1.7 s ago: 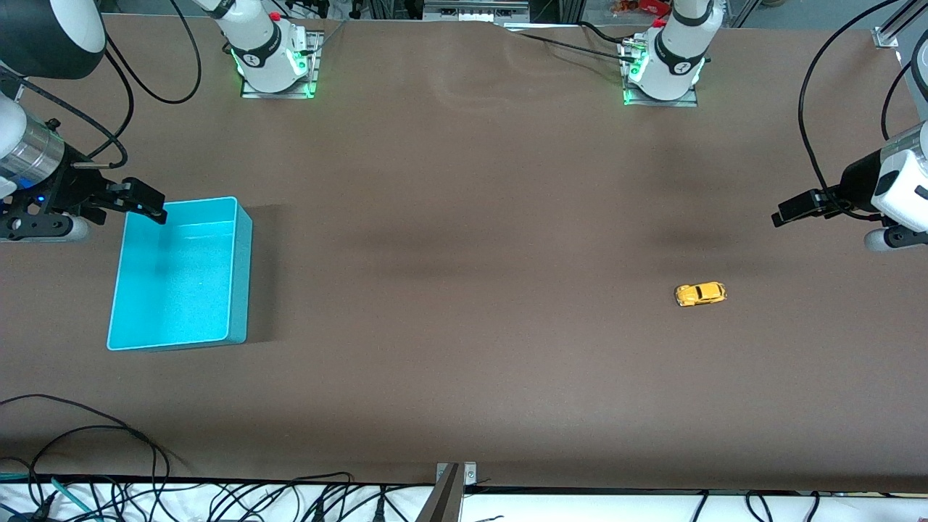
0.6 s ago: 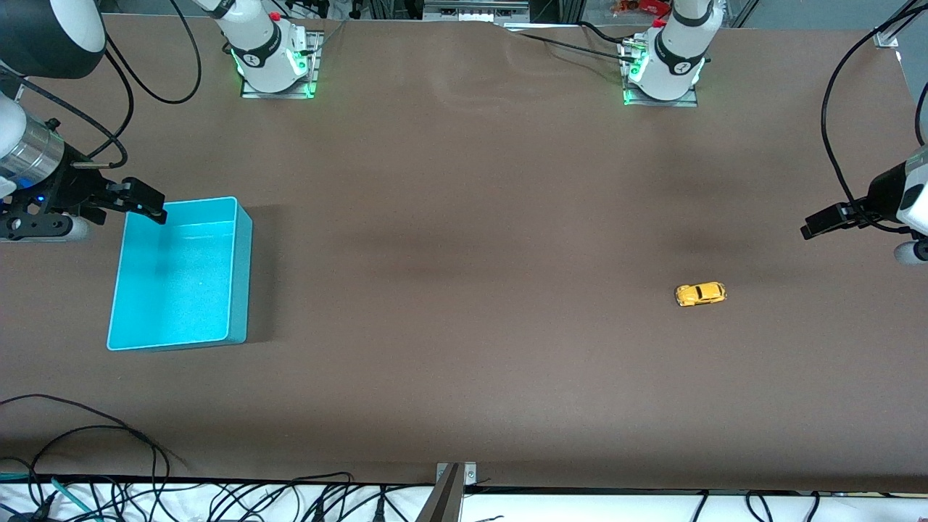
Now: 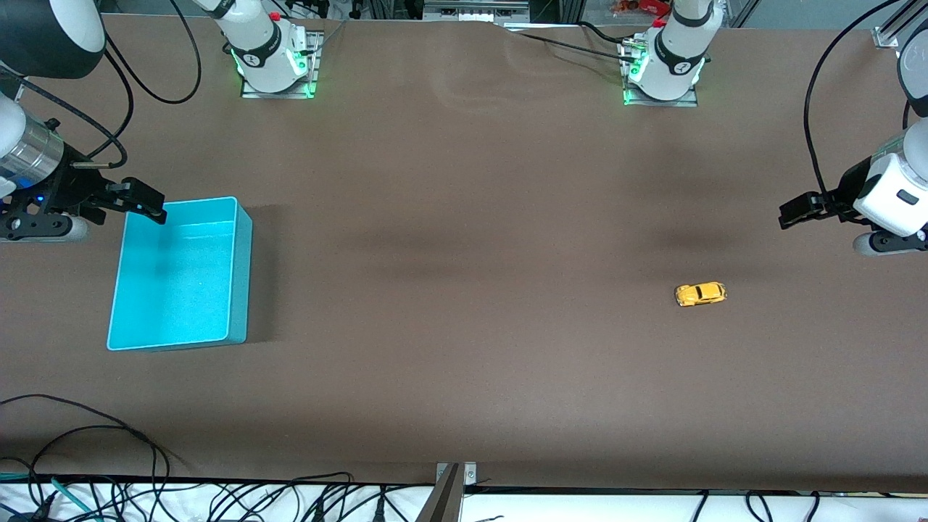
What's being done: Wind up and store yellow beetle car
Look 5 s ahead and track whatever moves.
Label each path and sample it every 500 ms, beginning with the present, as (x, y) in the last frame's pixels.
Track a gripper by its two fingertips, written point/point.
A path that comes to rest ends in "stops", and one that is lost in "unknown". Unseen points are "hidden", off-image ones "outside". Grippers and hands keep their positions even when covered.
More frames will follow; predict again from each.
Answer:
yellow beetle toy car: (700, 294) (700, 294) (700, 294) (700, 294) (700, 294) (700, 294) (700, 294) (700, 294) (697, 295) (691, 297) (678, 299)
robot's left gripper: (784, 223)/(837, 217) (787, 215)/(840, 208) (789, 209)/(842, 203) (775, 230)/(819, 210) (748, 293)/(765, 254) (724, 314)/(726, 275) (705, 315)/(704, 278) (699, 314)/(697, 278) (699, 311)/(695, 280) (697, 307)/(694, 287) (663, 310)/(662, 290)

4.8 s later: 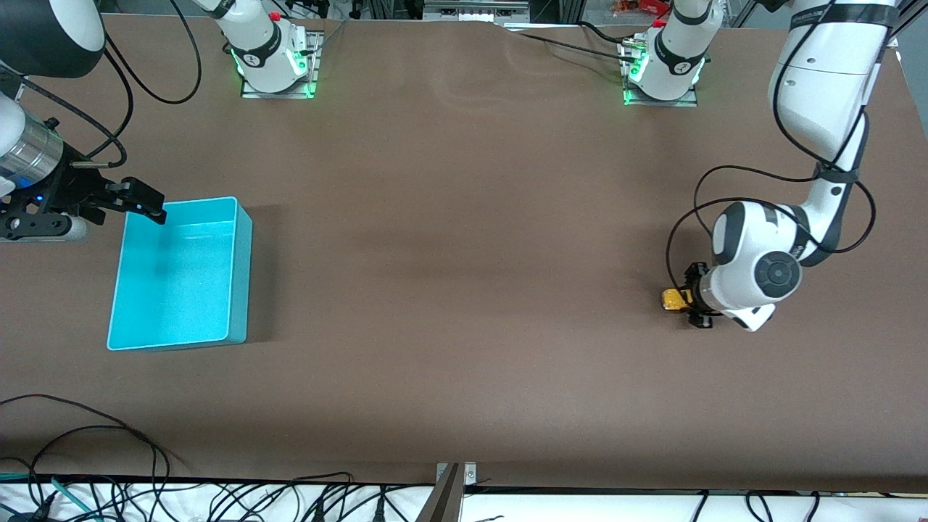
yellow beetle toy car: (687, 299) (661, 300) (635, 302) (649, 303) (663, 304) (680, 306) (693, 306) (703, 306) (708, 306) stops
robot's left gripper: (683, 310)/(681, 290) (630, 307)/(631, 287) (629, 314)/(628, 294) (639, 315)/(637, 296) (659, 317)/(657, 297) (678, 318)/(676, 298) (687, 318)/(685, 298) (700, 318)/(699, 299) (703, 318)/(703, 299) (705, 319)/(705, 299) (710, 320)/(710, 300)

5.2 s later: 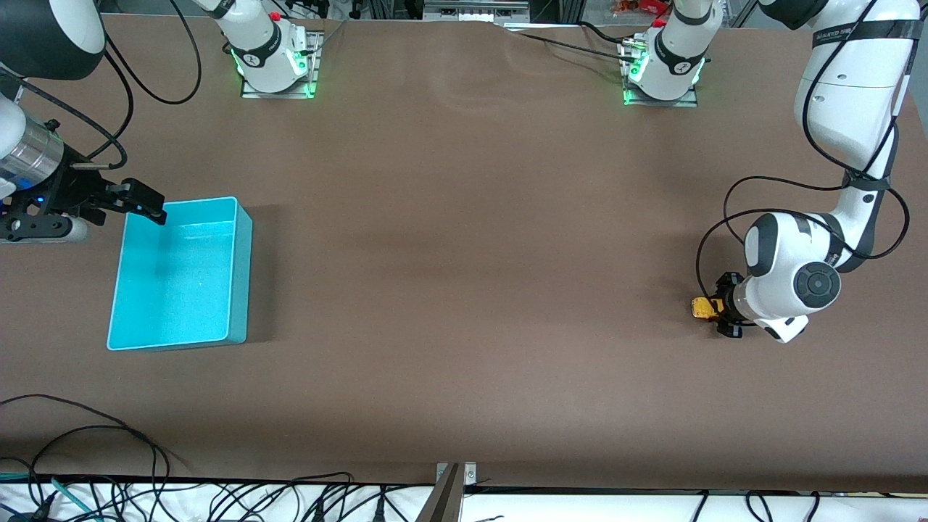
yellow beetle toy car: (716, 307) (710, 307) (704, 307) (576, 302) (421, 295) (329, 290) (313, 287) (297, 284) stops
robot's left gripper: (711, 320)/(711, 300) (712, 320)/(712, 300) (711, 332)/(709, 297) (713, 335)/(710, 298) (725, 336)/(722, 297) (746, 332)/(748, 291) (760, 317)/(777, 277) (769, 280)/(808, 254) (771, 257)/(817, 242) (768, 245)/(816, 234) (771, 242)/(821, 238)
robot's right gripper: (105, 220)/(161, 219) (108, 221)/(163, 221) (108, 221)/(163, 221) (108, 221)/(163, 221) (108, 221)/(163, 221) (108, 221)/(163, 221) (108, 221)/(163, 221) (107, 221)/(163, 221) (107, 221)/(163, 221) (111, 227)/(165, 227) (161, 257)/(211, 255)

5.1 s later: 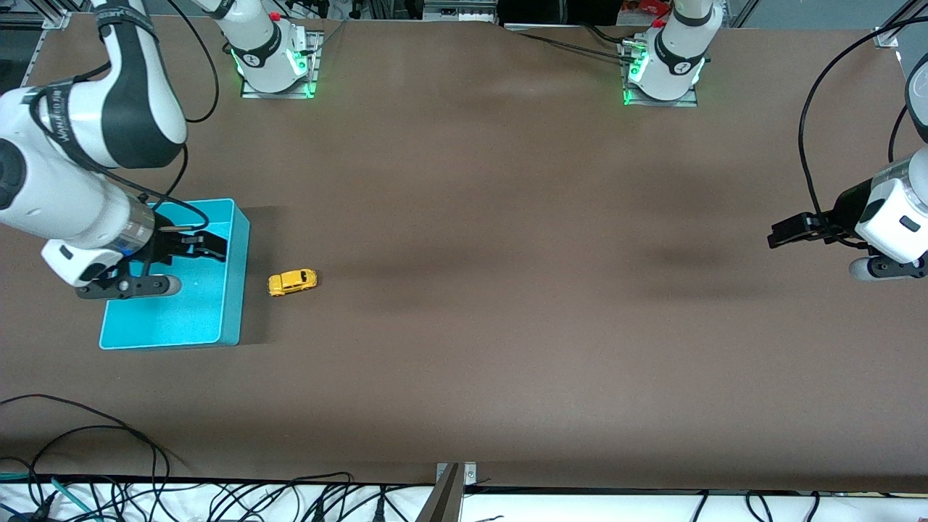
yellow beetle toy car: (293, 283) (293, 283) (293, 283) (293, 283) (293, 283) (293, 283) (293, 283) (292, 285) (289, 292) (280, 285) (270, 274)
robot's right gripper: (171, 259)/(220, 256) (238, 254)/(286, 238) (282, 280)/(316, 247) (277, 308)/(294, 269) (295, 299)/(301, 260) (297, 300)/(299, 263) (295, 300)/(298, 264) (294, 300)/(296, 272) (290, 296)/(291, 281) (288, 294)/(288, 278) (273, 280)/(273, 263)

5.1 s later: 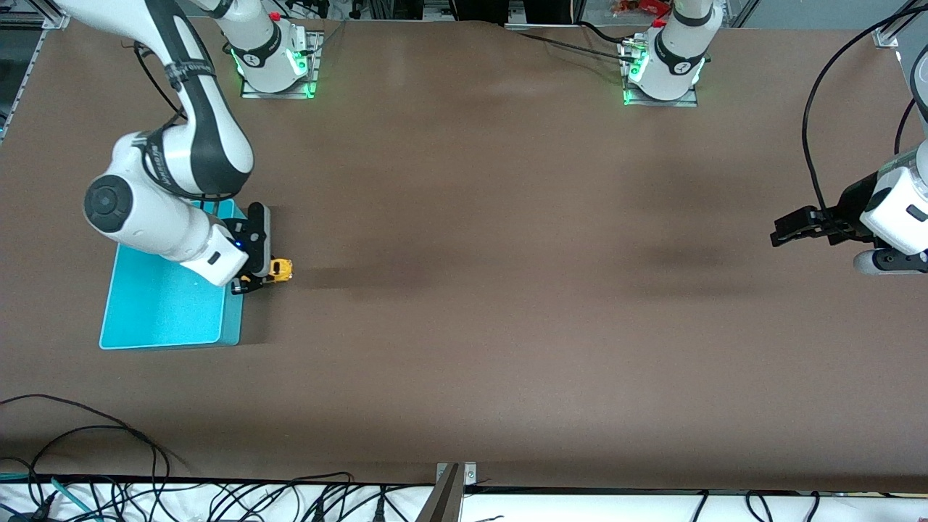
yellow beetle toy car: (268, 273) (227, 247) (190, 234) (166, 239) (178, 245) (189, 248) stops
robot's right gripper: (268, 277)/(268, 260) (229, 254)/(229, 236) (185, 237)/(184, 219) (168, 246)/(164, 230) (181, 250)/(176, 235) (188, 255)/(181, 231) (173, 256)/(165, 217) (158, 243)/(171, 201) (159, 220)/(199, 193) (125, 215)/(177, 197) (125, 215)/(180, 204)

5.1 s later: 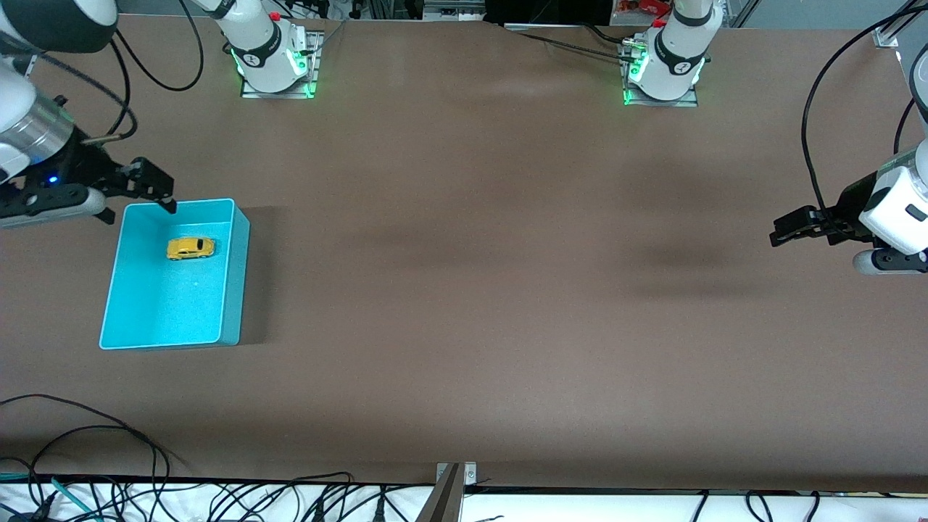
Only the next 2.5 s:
robot's right gripper: (117, 219)/(173, 209) (100, 242)/(155, 234) (95, 238)/(151, 230) (83, 231)/(140, 223) (69, 223)/(126, 218) (64, 222)/(122, 217)

